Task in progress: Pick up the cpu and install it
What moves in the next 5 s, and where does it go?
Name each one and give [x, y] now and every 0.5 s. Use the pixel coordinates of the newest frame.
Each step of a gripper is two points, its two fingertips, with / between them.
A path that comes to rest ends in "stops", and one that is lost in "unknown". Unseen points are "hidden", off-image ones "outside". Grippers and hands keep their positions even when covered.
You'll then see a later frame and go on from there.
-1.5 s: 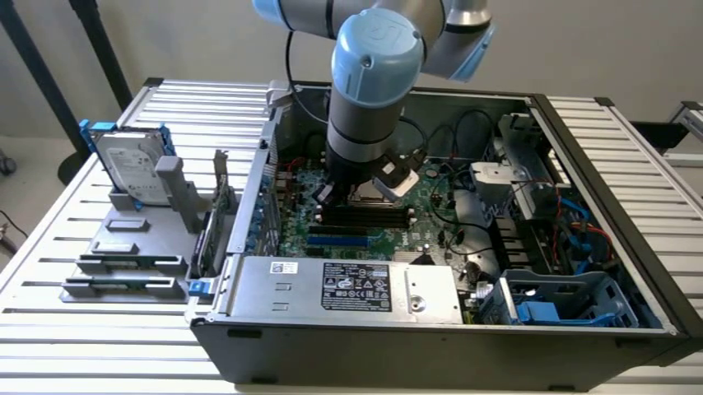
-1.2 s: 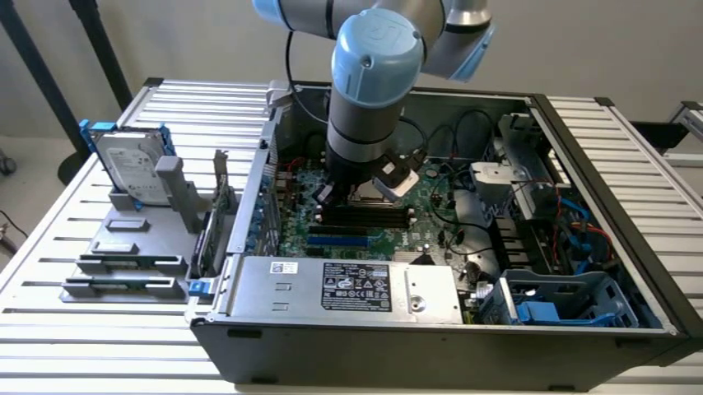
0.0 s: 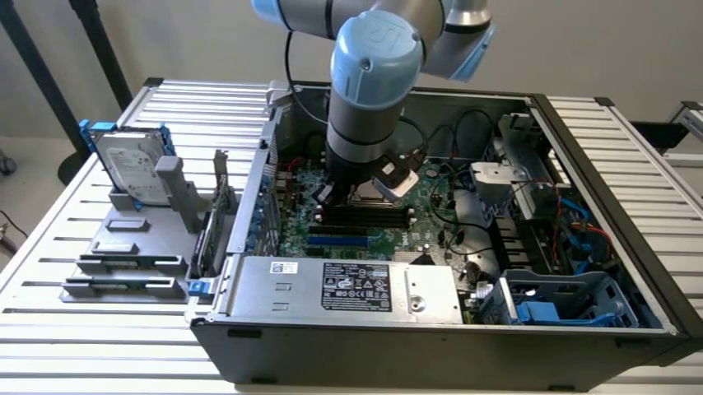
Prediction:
gripper: [345, 202]/[346, 202] [345, 202]/[345, 202] [345, 202]/[345, 201] [345, 199]/[346, 199] [348, 195]/[348, 195] [350, 191]/[350, 191] [351, 182]/[351, 182] [353, 175]/[353, 175] [353, 181]/[353, 181] [354, 186]/[354, 186] [353, 190]/[354, 190]

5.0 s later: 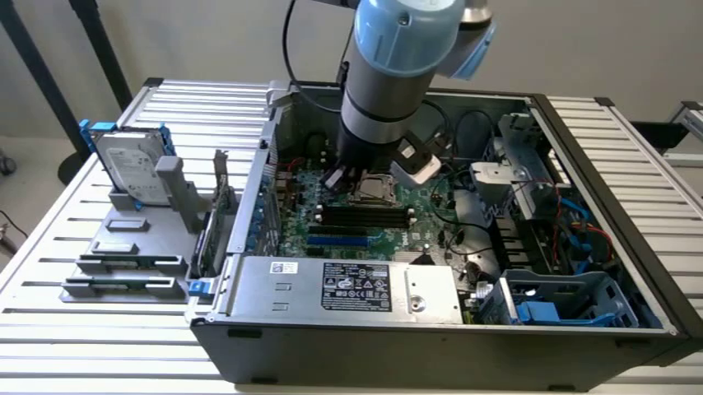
gripper: [353, 190]/[354, 190] [352, 191]/[352, 191] [351, 191]/[351, 191] [349, 192]/[349, 192] [346, 194]/[347, 193] [346, 196]/[346, 195] [346, 199]/[346, 199] stops

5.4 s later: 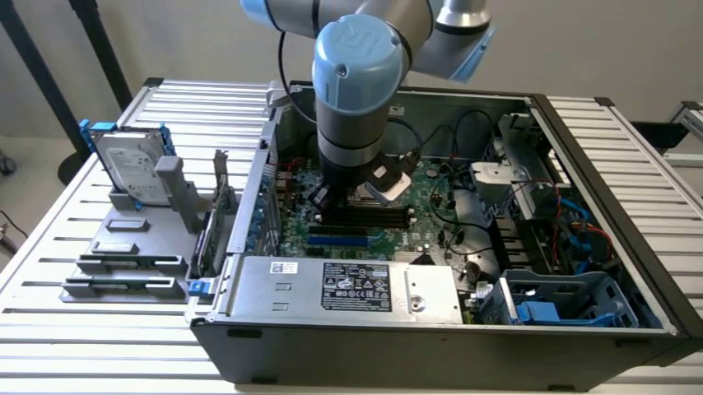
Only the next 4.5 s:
gripper: [345, 203]/[345, 203] [345, 203]/[345, 203] [345, 203]/[345, 203] [344, 203]/[344, 203] [342, 201]/[343, 201] [342, 197]/[342, 196] [342, 187]/[342, 187] [341, 182]/[341, 181] stops

